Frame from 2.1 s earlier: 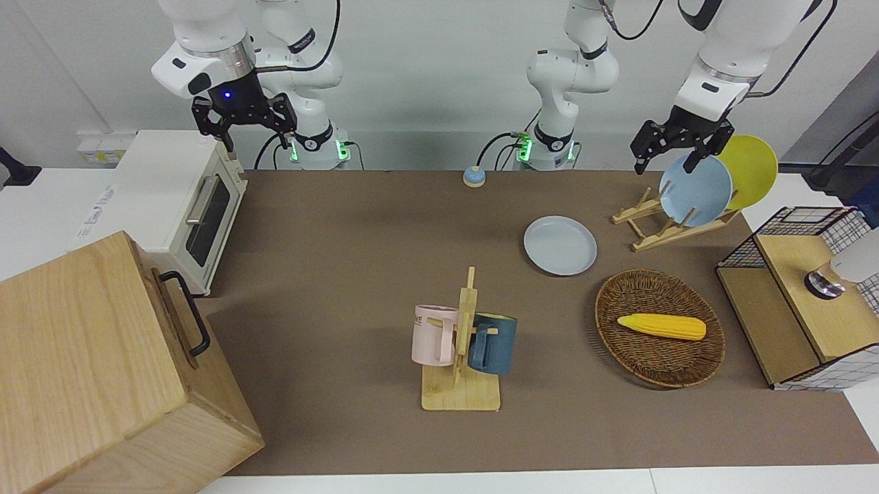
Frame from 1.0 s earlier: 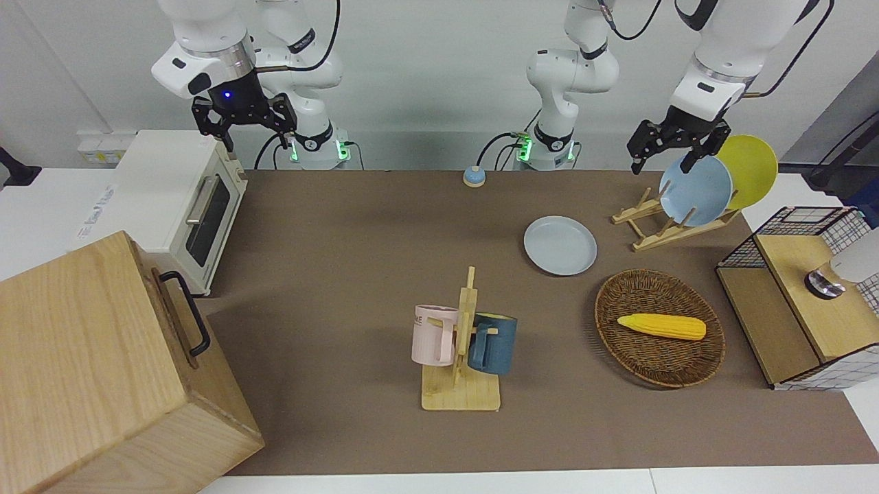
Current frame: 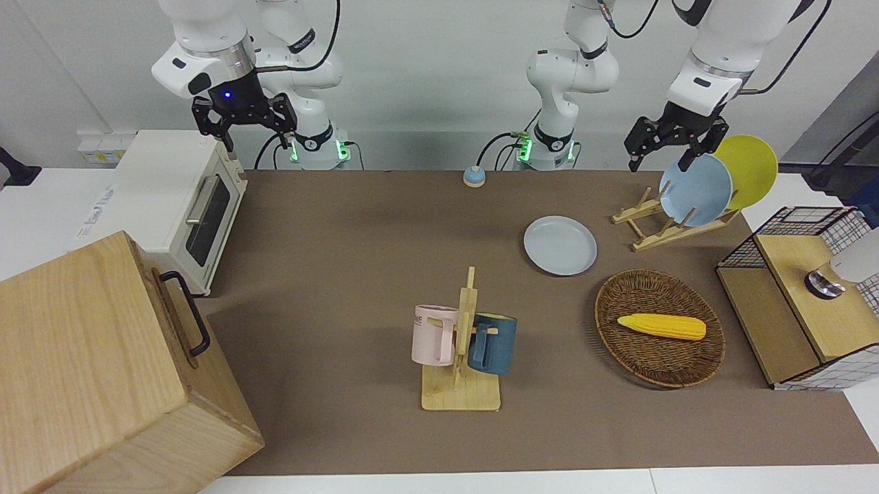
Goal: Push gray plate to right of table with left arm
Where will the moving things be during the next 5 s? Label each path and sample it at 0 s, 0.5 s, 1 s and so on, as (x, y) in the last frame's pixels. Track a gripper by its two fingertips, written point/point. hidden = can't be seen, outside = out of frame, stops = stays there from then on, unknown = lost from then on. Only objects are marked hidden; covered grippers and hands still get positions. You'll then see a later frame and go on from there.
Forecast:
robot's left gripper: (633, 167)/(679, 166) (627, 181)/(671, 180) (619, 214)/(659, 212) (609, 233)/(647, 230) (593, 242)/(627, 239) (581, 243)/(612, 239) (577, 244)/(606, 240) (582, 246)/(601, 243) (588, 246)/(591, 245) (588, 245)/(590, 245) (580, 245)/(582, 245)

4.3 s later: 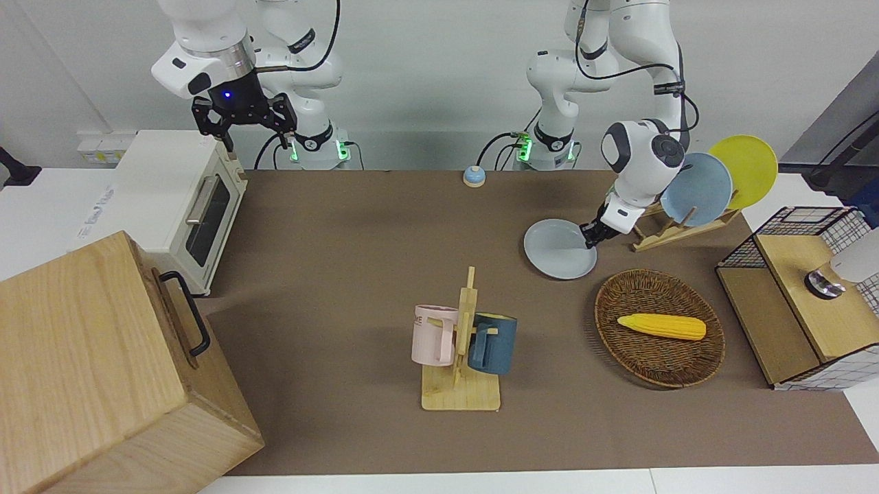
gray plate: (560, 250) (549, 250) (538, 250) (528, 250) (518, 249) (508, 248) (496, 248) (471, 246) (445, 245) (426, 244) (410, 244)
robot's left gripper: (589, 245)/(590, 245) (586, 245)/(587, 245) (569, 245)/(570, 245) (552, 244)/(553, 243) (539, 242)/(540, 242) (520, 240)/(521, 240) (509, 239)/(511, 239) (495, 239)/(497, 238) (477, 240)/(478, 240) (460, 241)/(461, 241) (441, 240)/(442, 240)

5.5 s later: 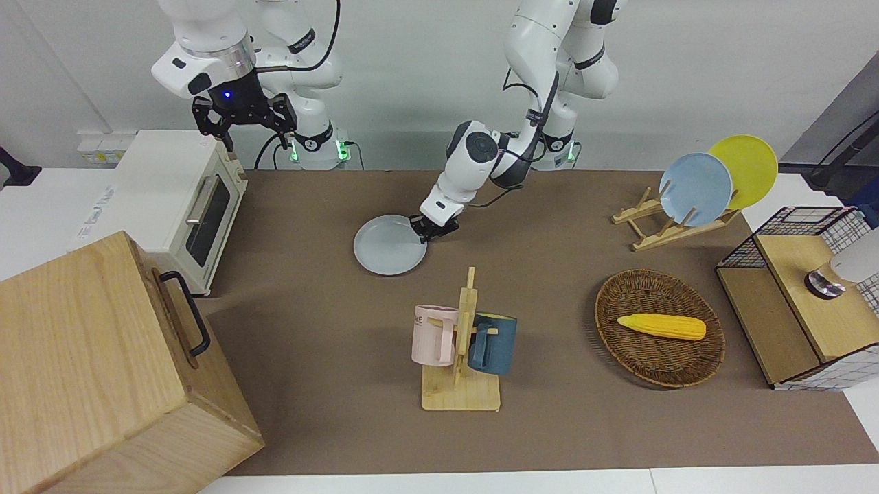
gray plate: (390, 244) (388, 246) (374, 248) stops
robot's left gripper: (420, 241)/(421, 241) (411, 242)/(412, 242) (405, 243)/(406, 243) (400, 242)/(404, 241) (388, 239)/(408, 239) (388, 234)/(419, 234) (412, 235)/(443, 234) (463, 233)/(497, 232) (536, 233)/(571, 234) (599, 225)/(639, 228) (625, 191)/(670, 193)

